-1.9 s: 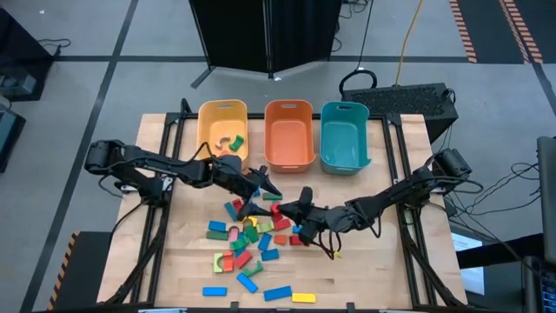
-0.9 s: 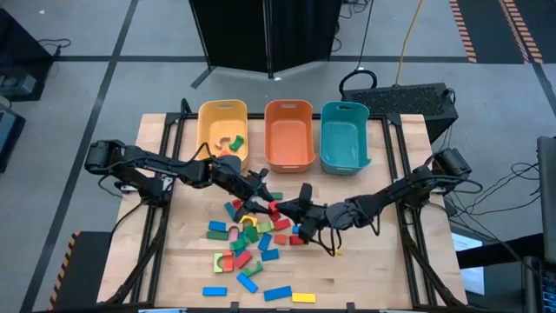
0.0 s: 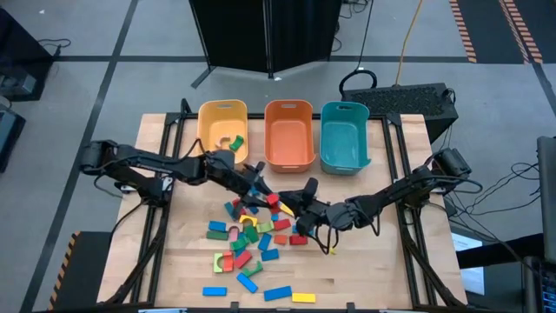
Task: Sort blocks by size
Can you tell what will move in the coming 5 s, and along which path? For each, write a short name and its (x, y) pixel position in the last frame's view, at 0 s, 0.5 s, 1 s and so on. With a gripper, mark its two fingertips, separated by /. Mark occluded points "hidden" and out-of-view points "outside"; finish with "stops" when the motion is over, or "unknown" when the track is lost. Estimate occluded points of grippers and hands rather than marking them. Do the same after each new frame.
red arch block: (274, 203) (263, 178) (246, 156) (231, 137) (222, 136) (222, 137) (225, 138) stops
robot's left gripper: (276, 198)/(272, 206) (265, 172)/(263, 180) (251, 147)/(252, 154) (228, 135)/(233, 140) (219, 135)/(224, 140) (218, 134)/(224, 140) (220, 137)/(227, 144) (223, 151)/(228, 161) (227, 176)/(229, 187) (241, 197)/(242, 209) (248, 207)/(249, 219)
robot's right gripper: (280, 199)/(281, 195) (284, 203)/(285, 198) (289, 201)/(290, 196) (290, 199)/(291, 194) (287, 196)/(289, 190) (287, 195)/(288, 190) (279, 198)/(281, 193) (257, 203)/(258, 198) (262, 223)/(261, 218) (272, 230)/(270, 224) (275, 235)/(270, 218)

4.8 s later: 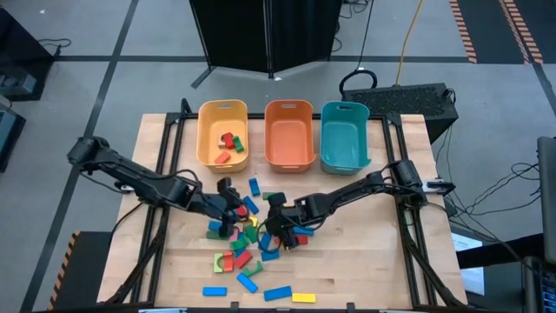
light green arch block: (265, 227) (265, 227) (265, 227) (264, 225) (261, 221) (257, 219) (255, 218) (255, 217) (254, 213) (247, 196) (229, 158)
robot's left gripper: (247, 204)/(248, 217) (248, 208)/(250, 220) (248, 210)/(249, 221) (249, 211)/(250, 223) (252, 213)/(252, 226) (252, 208)/(252, 227) (252, 207)/(252, 224) (254, 211)/(254, 223) (254, 212)/(254, 220) (243, 192)/(245, 200) (227, 154)/(231, 160)
robot's right gripper: (273, 232)/(269, 219) (274, 233)/(270, 218) (271, 228)/(270, 222) (269, 227)/(268, 219) (267, 222)/(266, 215) (261, 220)/(261, 213) (259, 219)/(258, 212) (259, 219)/(259, 212) (260, 220)/(260, 211) (272, 210)/(273, 201) (274, 219)/(275, 210)

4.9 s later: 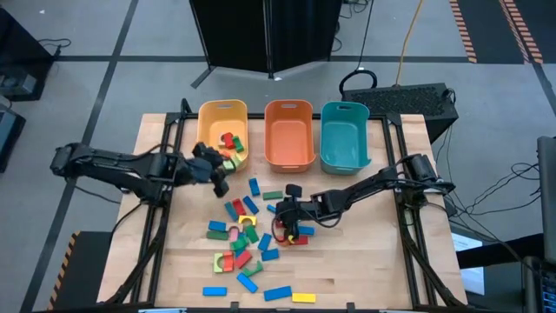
light green arch block: (231, 163) (220, 138) (220, 135) (222, 134) (224, 136) hidden (215, 154) stops
robot's left gripper: (230, 161)/(234, 167) (217, 137)/(223, 142) (215, 134)/(220, 137) (216, 137)/(222, 141) (217, 138)/(223, 143) (216, 136)/(224, 144) (215, 135)/(224, 145) (215, 139)/(223, 147) (226, 163)/(231, 172) (234, 185)/(238, 196) (239, 203)/(242, 214)
robot's right gripper: (275, 218)/(276, 210) (272, 221)/(273, 212) (273, 221)/(273, 213) (268, 222)/(269, 213) (267, 218)/(268, 209) (267, 218)/(268, 209) (267, 218)/(268, 209) (266, 218)/(267, 209) (264, 216)/(265, 207) (255, 221)/(255, 212) (256, 225)/(255, 213)

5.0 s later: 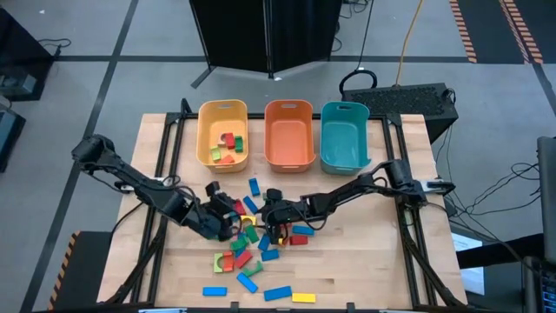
yellow arch block: (248, 220) (248, 220) (248, 220) (248, 220) (248, 220) (249, 219) (250, 219) (249, 218) (247, 211) (231, 173) (224, 144)
robot's left gripper: (239, 203)/(242, 214) (240, 210)/(242, 222) (239, 214)/(242, 225) (238, 214)/(241, 225) (238, 215)/(241, 226) (239, 216)/(241, 228) (245, 217)/(247, 228) (245, 218)/(247, 226) (244, 210)/(246, 217) (229, 171)/(233, 177) (218, 145)/(223, 149)
robot's right gripper: (256, 225)/(255, 213) (254, 225)/(254, 213) (253, 224)/(253, 212) (251, 224)/(250, 214) (253, 224)/(253, 218) (252, 223)/(252, 216) (251, 224)/(250, 216) (251, 224)/(251, 216) (258, 215)/(259, 203) stops

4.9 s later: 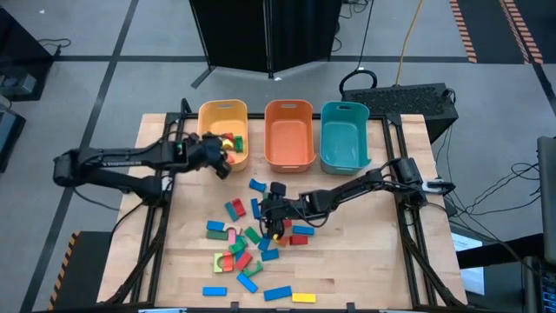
red arch block: (239, 207) (239, 207) (239, 207) (239, 207) (239, 207) (239, 207) (239, 207) (239, 207) (241, 208) (249, 214) (257, 221)
robot's left gripper: (221, 149)/(225, 153) (214, 140)/(219, 143) (213, 142)/(219, 146) (215, 138)/(222, 143) (217, 135)/(224, 141) (214, 152)/(220, 160) (218, 175)/(223, 184) (223, 185)/(228, 194) (225, 190)/(229, 198) (229, 199)/(232, 209) (233, 209)/(234, 220)
robot's right gripper: (257, 217)/(258, 205) (256, 218)/(258, 206) (256, 219)/(257, 207) (255, 220)/(256, 207) (249, 216)/(249, 204) (248, 214)/(246, 202) (243, 215)/(241, 204) (243, 215)/(241, 209) (245, 213)/(244, 212) (252, 220)/(251, 219) (260, 224)/(259, 223)

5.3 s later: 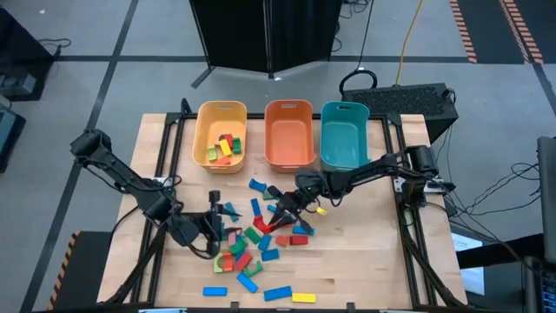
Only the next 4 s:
red arch block: (262, 225) (263, 229) (262, 227) (261, 225) (259, 219) (258, 211) (246, 185) (231, 155) (222, 137)
robot's left gripper: (242, 216)/(242, 228) (256, 210)/(256, 227) (259, 214)/(257, 235) (261, 213)/(260, 230) (262, 218)/(260, 229) (257, 206)/(257, 216) (238, 173)/(241, 182) (221, 141)/(227, 147) (216, 137)/(222, 141)
robot's right gripper: (270, 229)/(268, 228) (271, 233)/(270, 231) (269, 230)/(268, 228) (269, 230)/(268, 228) (269, 229)/(268, 227) (262, 217)/(258, 210) (260, 204)/(260, 195) stops

